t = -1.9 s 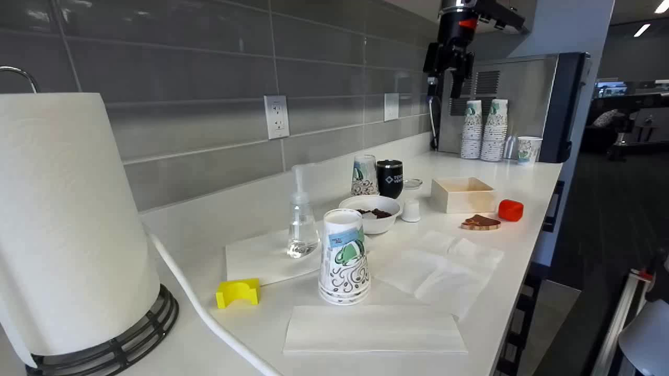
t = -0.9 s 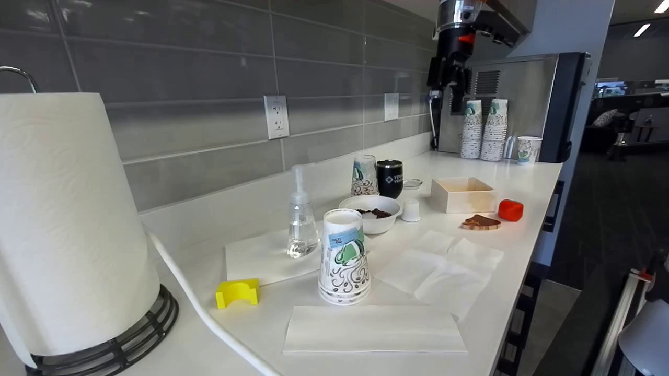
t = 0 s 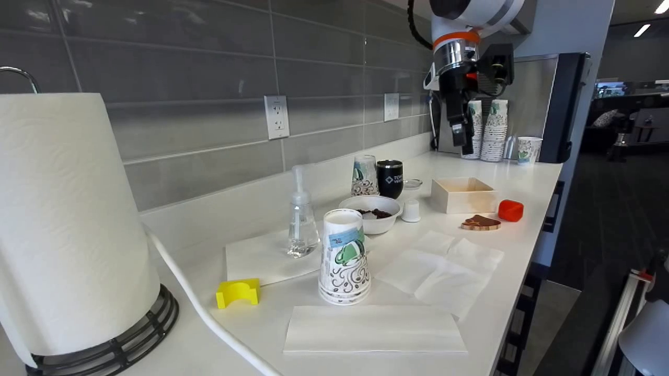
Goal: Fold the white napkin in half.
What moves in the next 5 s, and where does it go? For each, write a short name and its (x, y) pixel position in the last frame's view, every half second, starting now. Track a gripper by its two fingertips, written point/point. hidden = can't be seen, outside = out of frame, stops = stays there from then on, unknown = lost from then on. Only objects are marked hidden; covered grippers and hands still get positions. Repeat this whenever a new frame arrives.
gripper: (468, 154)/(461, 146) (463, 177)/(452, 168) (456, 198)/(439, 192) (448, 200)/(428, 197) (442, 208)/(420, 205) (449, 218)/(426, 216) (456, 224)/(431, 222) (463, 236)/(438, 236) (468, 240)/(443, 240) (469, 244)/(447, 244) (462, 248)/(456, 248)

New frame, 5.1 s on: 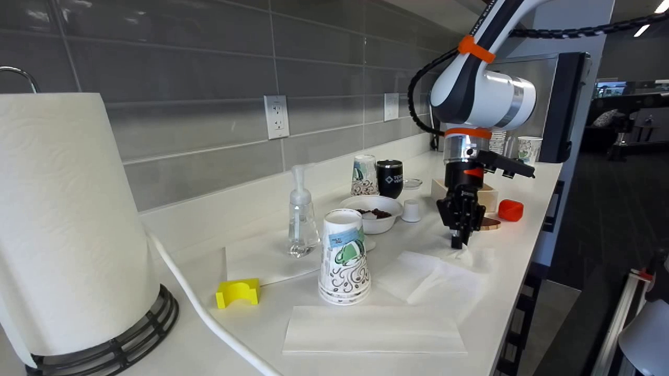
white paper napkin: (441, 275) (442, 269) (434, 244) (436, 228) (454, 232) (465, 241) (466, 251) (463, 244) (471, 227) (469, 214) (464, 201)
gripper: (462, 248)/(457, 248) (458, 239)/(457, 239) (451, 212)/(450, 212) (455, 194)/(455, 195) (473, 191)/(473, 192) (485, 198)/(484, 198) (483, 212)/(482, 212) (481, 205)/(481, 206) (494, 186)/(494, 186) (475, 188)/(475, 188) (466, 169)/(466, 170)

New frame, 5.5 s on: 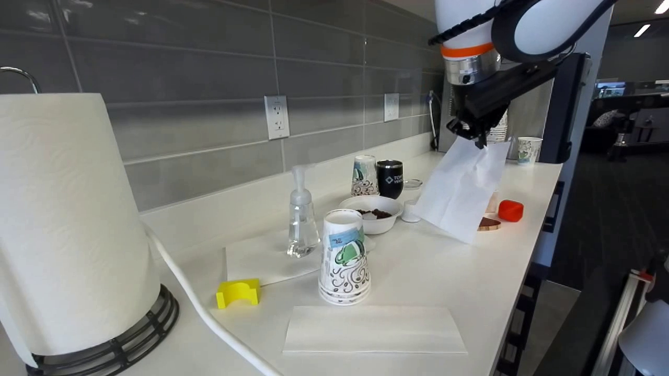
white paper napkin: (460, 189) (483, 174) (477, 185) (449, 204) (435, 228) (446, 245) (451, 249) stops
gripper: (480, 144)/(480, 145) (490, 129)/(490, 129) (475, 144)/(474, 145) (435, 169)/(435, 170) (428, 198)/(428, 198) (444, 222)/(444, 222) (456, 228)/(451, 232) (456, 212)/(444, 220) (453, 187)/(439, 194) (454, 193)/(446, 201) (467, 218)/(469, 228)

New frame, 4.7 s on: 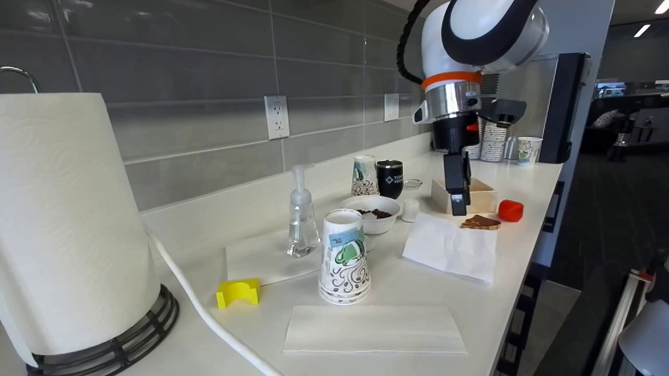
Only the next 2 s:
gripper: (463, 204)/(459, 214) (464, 227)/(467, 236) (438, 235)/(439, 245) (432, 243)/(431, 254) (429, 242)/(427, 253)

